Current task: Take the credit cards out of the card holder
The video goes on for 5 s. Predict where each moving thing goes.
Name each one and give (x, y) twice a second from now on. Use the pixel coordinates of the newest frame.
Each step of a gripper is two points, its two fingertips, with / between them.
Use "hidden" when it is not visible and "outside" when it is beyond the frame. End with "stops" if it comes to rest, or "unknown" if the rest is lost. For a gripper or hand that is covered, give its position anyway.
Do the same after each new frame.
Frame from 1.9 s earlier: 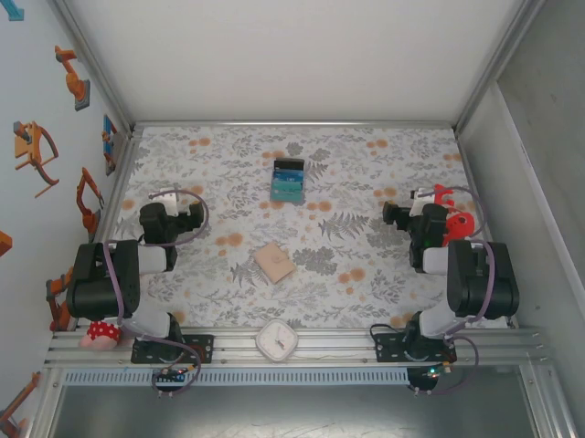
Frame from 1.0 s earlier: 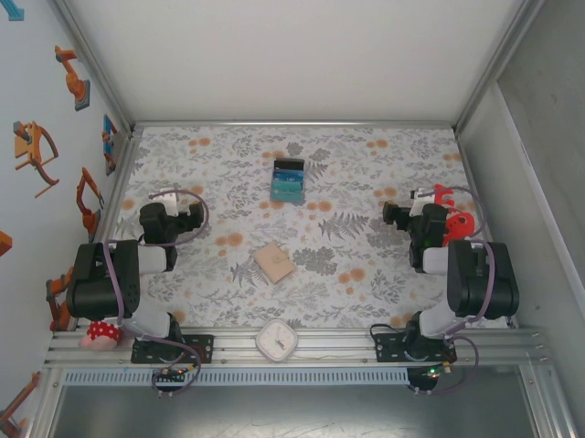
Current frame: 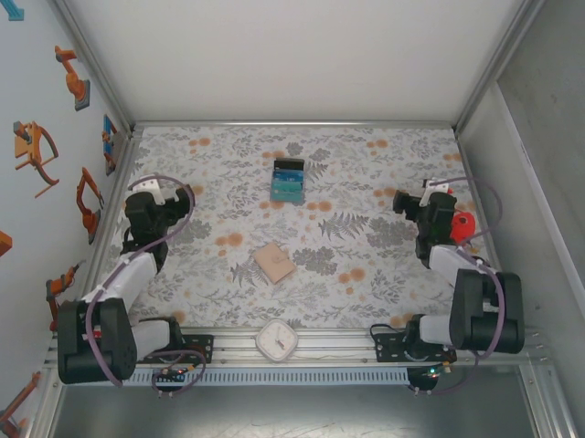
robot's left gripper: (154, 193)/(184, 185) (190, 222)/(218, 209) (231, 257)/(258, 247) (253, 260)/(279, 252) (267, 250)/(295, 246) (273, 248)/(302, 249) (276, 247)/(306, 252) (275, 258)/(305, 265) (269, 259)/(299, 266) (271, 262)/(300, 269) (273, 258)/(295, 263)
robot's right gripper: (403, 190)/(434, 196) (402, 190)/(434, 198) (397, 206)/(429, 215) (396, 208)/(427, 217) (395, 209)/(426, 218) (394, 206)/(424, 216) (393, 209)/(424, 219) (392, 211)/(422, 221) (392, 211)/(422, 221) (391, 211)/(421, 221) (383, 210)/(411, 221)

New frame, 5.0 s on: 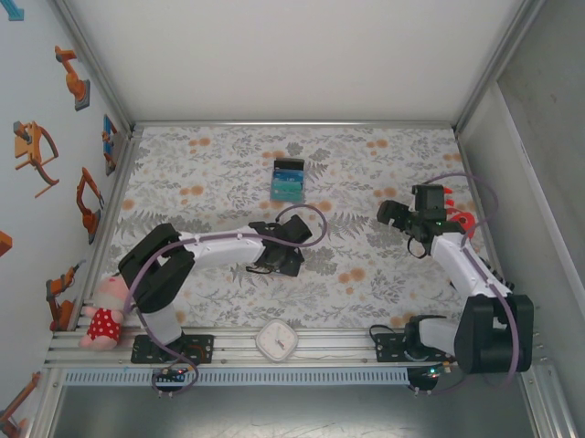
pink card holder: (284, 259) hidden (303, 222) (305, 221) (306, 219) (311, 212) (309, 209) (301, 209) (296, 212) (291, 214) (290, 216)
robot's left gripper: (273, 258)/(294, 263) (277, 243)/(296, 249) (291, 221)/(309, 231) (297, 220)/(314, 230) (289, 211)/(317, 227) (246, 201)/(275, 205) (257, 203)/(275, 209) (281, 212)/(290, 221) (285, 215)/(290, 222) (287, 219)/(290, 223) (281, 221)/(286, 228)
robot's right gripper: (383, 209)/(410, 221) (342, 213)/(360, 223) (313, 212)/(323, 218) (305, 209)/(313, 213) (308, 210)/(308, 210) (315, 203)/(316, 204) (313, 198)/(314, 198) (302, 196)/(303, 196) (297, 197)/(297, 197) (294, 202)/(295, 202) (296, 202)/(297, 201)

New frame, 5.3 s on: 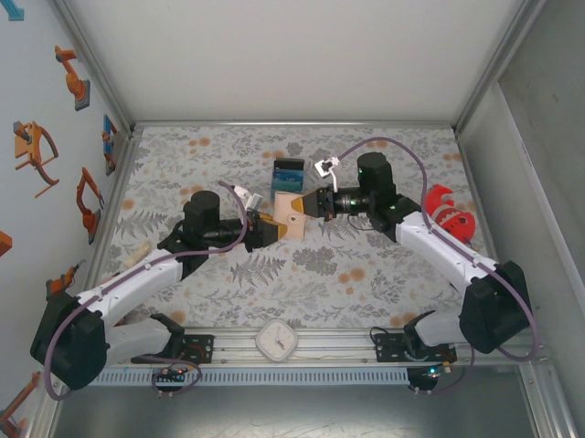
pink card holder: (290, 216) (286, 213) (275, 203) (273, 202) (273, 202) (273, 202) (274, 201) (279, 206) (282, 209) (282, 206) (282, 204)
robot's left gripper: (283, 224)/(287, 228) (280, 221)/(281, 223) (269, 212)/(271, 212) (270, 212)/(273, 212) (270, 212)/(273, 212) (270, 211)/(272, 212) (270, 211)/(272, 211) (274, 215)/(276, 216) stops
robot's right gripper: (292, 204)/(293, 204) (296, 198)/(303, 197) (289, 201)/(300, 199) (267, 200)/(281, 198) (272, 202)/(280, 200) (278, 201)/(278, 201) (296, 203)/(296, 203) (296, 201)/(311, 198) (291, 205)/(307, 196) (300, 211)/(308, 205) (298, 212)/(303, 206)

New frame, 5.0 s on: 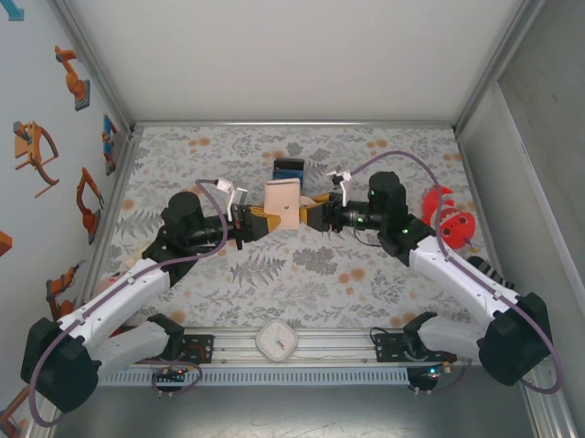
pink card holder: (282, 204) (285, 206) (287, 207) (290, 206) (296, 207) (297, 205) (287, 193) (280, 180) (275, 178) (271, 175) (277, 179)
robot's left gripper: (278, 216)/(278, 218) (282, 219)/(282, 221) (284, 217)/(286, 222) (273, 206)/(290, 219) (254, 208)/(278, 211) (238, 211)/(258, 205) (234, 212)/(249, 202) (252, 198)/(255, 188) (268, 191)/(262, 176) (275, 188)/(267, 173) (273, 186)/(266, 174)
robot's right gripper: (298, 212)/(303, 206) (298, 214)/(300, 208) (300, 214)/(300, 213) (309, 213)/(310, 213) (312, 213)/(313, 213) (305, 215)/(306, 215) (295, 198)/(295, 197) (290, 188)/(291, 188) (289, 186)/(289, 186) (283, 184)/(283, 183) (294, 185)/(294, 184)

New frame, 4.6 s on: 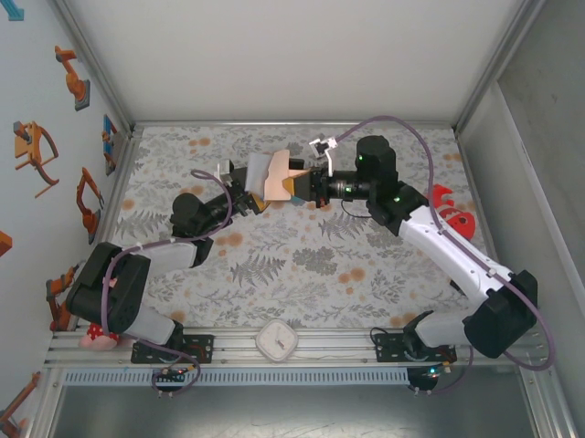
pink card holder: (271, 175) (279, 180) (282, 184) (278, 187) (275, 189) (273, 190) (278, 191) stops
robot's left gripper: (275, 188)/(266, 173) (273, 185)/(266, 174) (269, 186)/(269, 184) (262, 190)/(262, 189) (258, 191)/(258, 191) (256, 193)/(256, 193) (256, 196)/(256, 196) (261, 193)/(261, 193) stops
robot's right gripper: (283, 183)/(283, 183) (295, 188)/(296, 188) (297, 193)/(297, 193) (292, 195)/(293, 195) (291, 194)/(291, 194) (291, 195)/(292, 194) (283, 187)/(289, 184) (270, 199)/(282, 193) (265, 205)/(280, 196) (269, 202)/(280, 196) (271, 202)/(281, 196)

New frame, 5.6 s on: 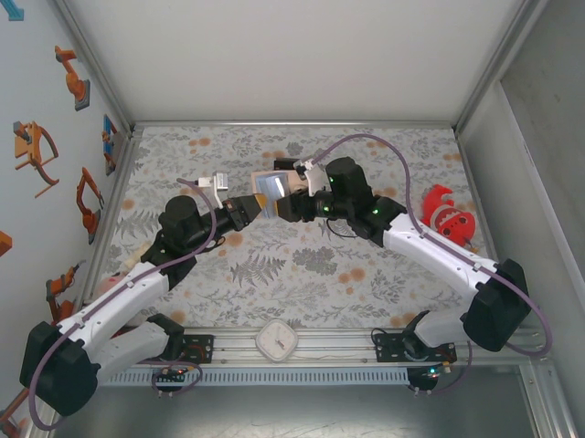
pink card holder: (280, 193) (281, 194) (282, 194) (282, 194) (283, 194) (284, 197) (295, 210) (303, 220) (303, 228) (298, 238) (293, 247)
robot's left gripper: (263, 197)/(265, 196) (264, 197)/(265, 197) (265, 197)/(266, 196) (267, 197)/(267, 197) (268, 197)/(269, 197) (265, 199)/(265, 199) (262, 202)/(263, 202) (287, 223)/(287, 222) (285, 229)/(286, 229) (283, 238)/(283, 237) (260, 231)/(272, 227)
robot's right gripper: (272, 204)/(282, 199) (271, 206)/(281, 201) (269, 209)/(282, 201) (269, 210)/(283, 202) (274, 207)/(284, 202) (283, 201)/(297, 195) (330, 195)/(350, 193) (330, 203)/(348, 201) (312, 216)/(328, 214) (301, 222)/(312, 222) (295, 230)/(303, 231)

